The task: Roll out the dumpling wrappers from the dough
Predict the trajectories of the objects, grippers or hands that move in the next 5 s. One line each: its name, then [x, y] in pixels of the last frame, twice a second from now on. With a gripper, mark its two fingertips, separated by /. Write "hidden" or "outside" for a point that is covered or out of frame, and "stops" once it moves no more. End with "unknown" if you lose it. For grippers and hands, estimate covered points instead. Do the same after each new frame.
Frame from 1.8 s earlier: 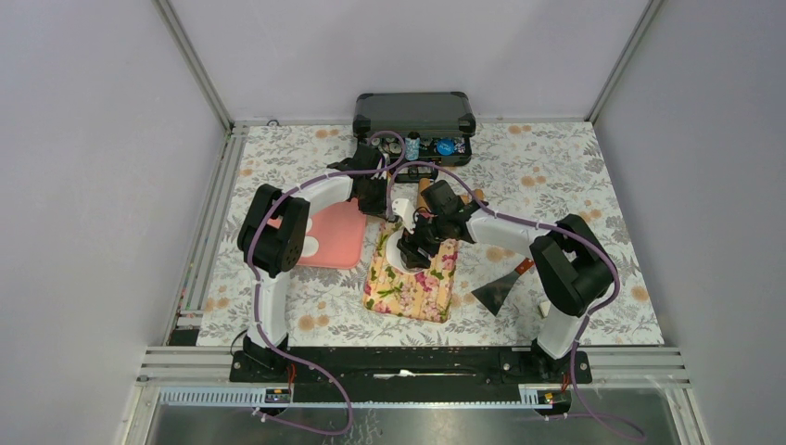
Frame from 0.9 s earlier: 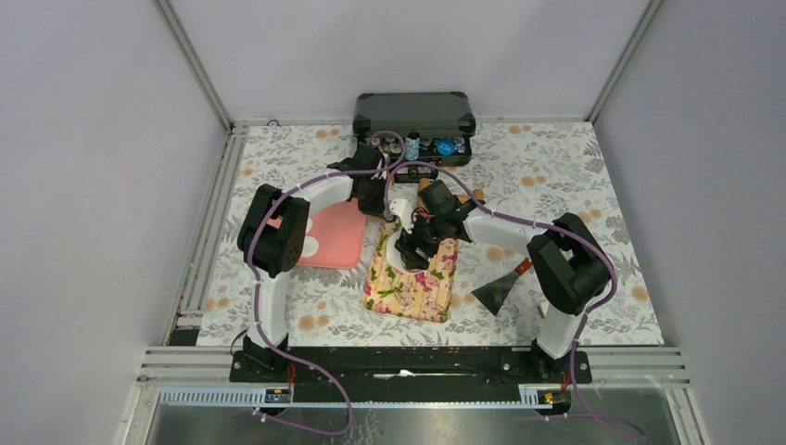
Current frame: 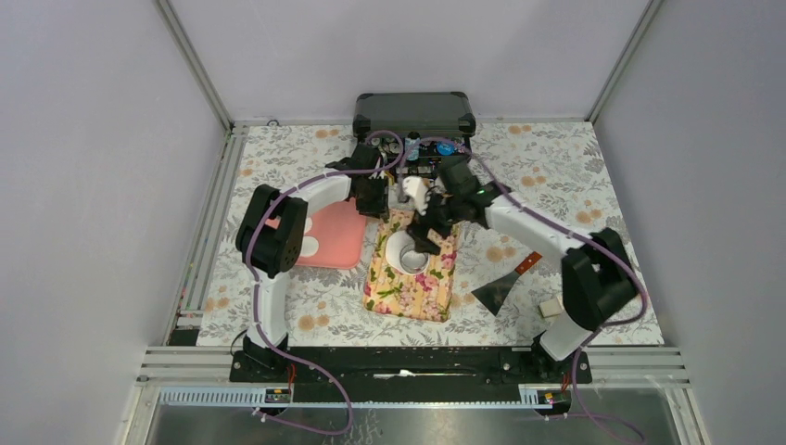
metal scraper with wooden handle: [505, 284] [505, 284] [504, 282] [497, 254] [484, 234] [471, 247] [466, 245] [447, 220] [428, 194] [413, 173] [426, 191]
robot's left gripper: [378, 215]/[386, 215] [350, 183]/[380, 190] [342, 211]/[368, 224] [348, 199]/[373, 213] [418, 167]/[438, 191] [445, 213]/[465, 233] [451, 221]/[469, 239] [460, 242]/[461, 242] [419, 199]/[420, 199] [403, 200]/[403, 200] [420, 216]/[420, 216]
robot's right gripper: [416, 249]/[424, 221] [513, 268]/[511, 234] [534, 279]/[521, 252] [526, 257]/[525, 254] [522, 212]/[520, 206] [500, 228]/[498, 222] [499, 226]/[497, 219] [498, 221]/[496, 215] [462, 202]/[481, 168] [441, 193]/[448, 181] [441, 191]/[443, 175]

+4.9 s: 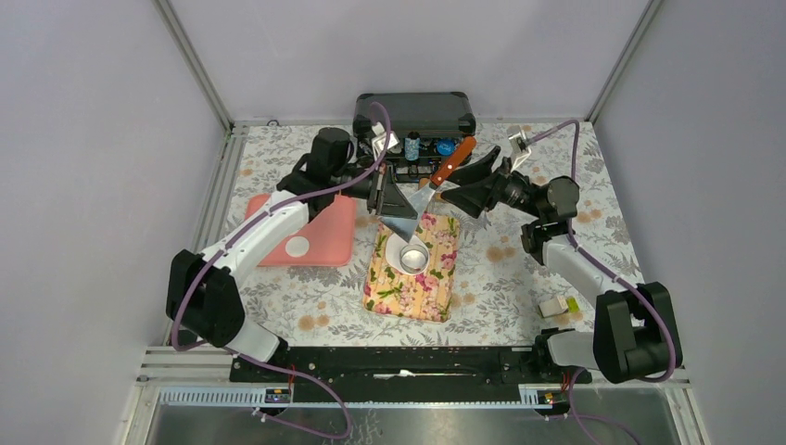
metal scraper with wooden handle: [425, 191] [435, 192] [441, 191] [452, 215] [446, 229] [440, 232] [437, 235] [436, 235] [434, 234] [431, 226] [433, 222]
robot's left gripper: [417, 213]/[417, 213] [424, 221]/[424, 221] [390, 183]/[405, 192] [362, 215]/[387, 218] [372, 223]/[386, 225] [378, 225]/[386, 226] [381, 226]/[383, 226] stops
robot's right gripper: [441, 192]/[444, 175] [443, 180]/[443, 179] [445, 177]/[447, 175] [448, 212]/[450, 208] [441, 230]/[442, 227] [434, 234]/[435, 230] [432, 238]/[433, 235] [431, 239]/[432, 236] [431, 235]/[432, 232] [426, 217]/[428, 213] [434, 215]/[435, 212]

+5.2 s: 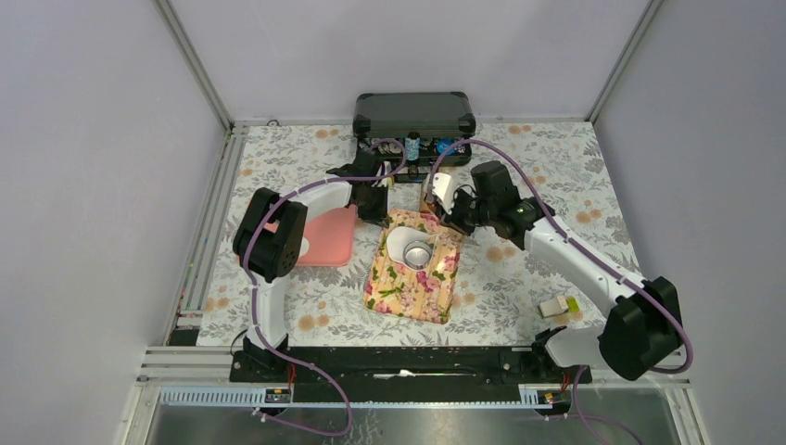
robot's right gripper: [441, 221]/[442, 218] [426, 219]/[427, 216] [431, 228]/[432, 224] [442, 233]/[443, 229] [436, 229]/[437, 226] [434, 226]/[436, 223] [436, 238]/[438, 235] [430, 230]/[432, 228] [429, 215]/[431, 212] [432, 216]/[434, 213] [430, 225]/[432, 222]

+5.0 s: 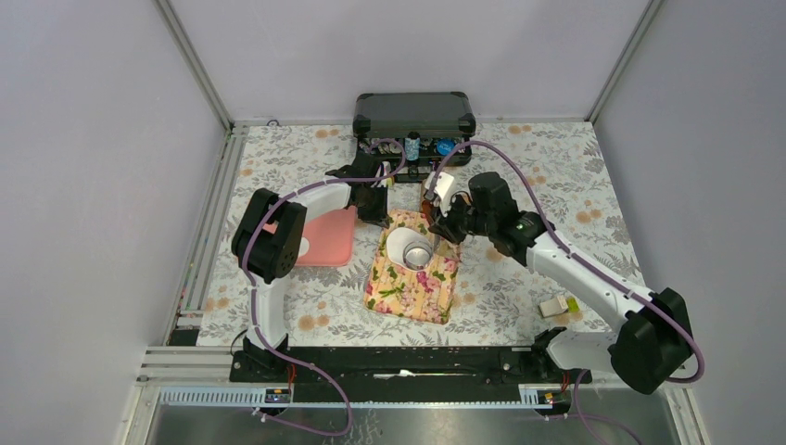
metal scraper with wooden handle: [435, 226] [435, 228] [435, 224] [434, 221] [430, 218] [420, 216] [407, 215] [394, 214] [394, 212] [389, 217] [382, 223]
robot's right gripper: [430, 227]/[431, 224] [428, 230]/[429, 227] [431, 227]/[432, 224] [436, 216]/[438, 213] [424, 222]/[426, 219] [412, 212]/[413, 209] [396, 207]/[397, 204] [389, 216]/[389, 213] [390, 208]/[391, 205] [378, 215]/[378, 212] [367, 230]/[367, 226]

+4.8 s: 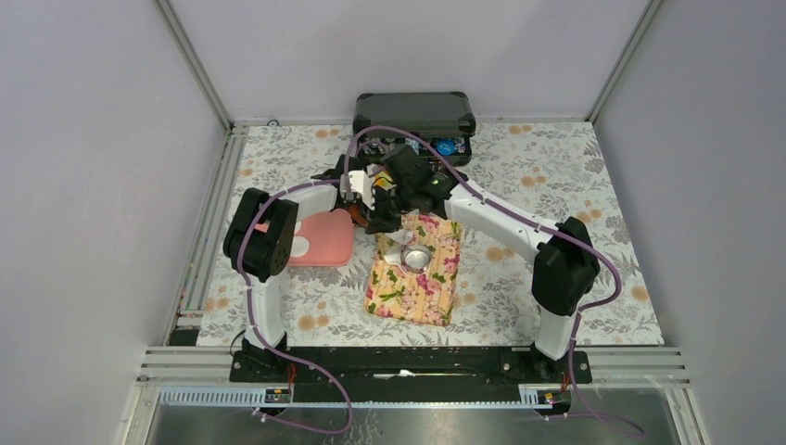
metal scraper with wooden handle: [381, 229] [384, 210] [397, 188] [390, 204] [379, 226] [371, 242] [367, 257] [370, 271] [388, 290] [417, 284] [430, 275]
flat white dough sheet: [393, 246] [397, 247] [397, 247] [397, 247] [396, 248] [394, 253] [393, 263] [396, 278] [412, 297] [432, 300] [438, 297]
floral tray: [414, 269] [415, 269] [415, 269] [415, 269] [415, 269] [415, 270] [414, 270] [417, 270] [426, 267] stops
robot's left gripper: [386, 229]/[387, 228] [385, 229]/[388, 228] [378, 226]/[390, 223] [383, 211]/[390, 210] [386, 217]/[390, 217] stops
robot's right gripper: [367, 230]/[367, 227] [372, 215]/[372, 211] [390, 186]/[392, 182] [379, 200]/[380, 197] [371, 225]/[372, 222] [367, 238]/[367, 234] [361, 252]/[361, 249] [359, 274]/[358, 270] [375, 296]/[374, 292] [406, 292]/[404, 289] [435, 282]/[435, 278]

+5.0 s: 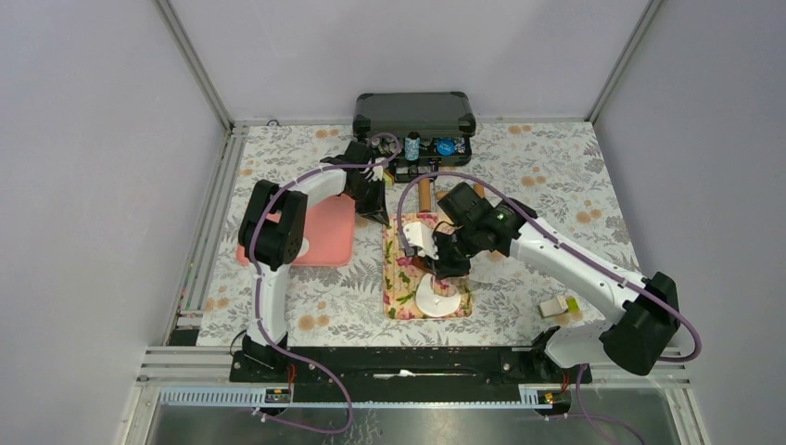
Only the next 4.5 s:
metal scraper with wooden handle: [431, 274] [402, 269] [412, 265] [423, 260] [439, 252] [441, 234] [442, 208] [443, 219] [449, 244] [444, 233]
flat white dough sheet: [438, 296] [440, 297] [446, 294] [455, 290] [468, 279] [464, 261] [465, 253] [466, 253] [473, 252] [470, 235]
robot's right gripper: [436, 277]/[435, 273] [392, 271]/[392, 268] [399, 266]/[400, 262] [416, 261]/[416, 258] [433, 249]/[434, 245] [428, 226]/[429, 222] [423, 193]/[425, 189] [430, 209]/[432, 205] [435, 244]/[436, 241] [432, 225]/[433, 222]

